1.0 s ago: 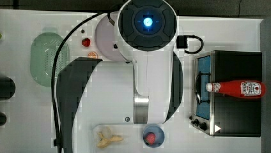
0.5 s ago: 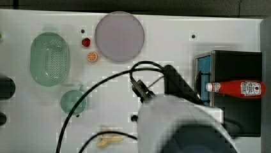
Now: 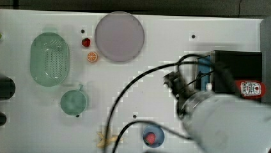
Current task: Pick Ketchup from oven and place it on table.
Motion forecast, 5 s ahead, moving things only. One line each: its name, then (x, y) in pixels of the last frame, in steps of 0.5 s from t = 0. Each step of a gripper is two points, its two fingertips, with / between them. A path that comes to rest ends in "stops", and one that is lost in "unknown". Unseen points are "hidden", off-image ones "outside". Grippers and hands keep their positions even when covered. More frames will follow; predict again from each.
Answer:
red ketchup bottle: (237, 89) (237, 89) (237, 89) (238, 88) (238, 88) (237, 88) (241, 82) (238, 70) (199, 65) hidden (121, 75)
gripper: (190, 113)/(173, 84) (234, 105)/(229, 79) (250, 106)/(248, 81) (240, 102)/(241, 80) (248, 104)/(251, 83) (249, 100)/(251, 84) (255, 95)/(257, 79) (264, 83)/(262, 62) (212, 71)/(204, 50) (141, 75)/(128, 60) (131, 85)/(121, 75)

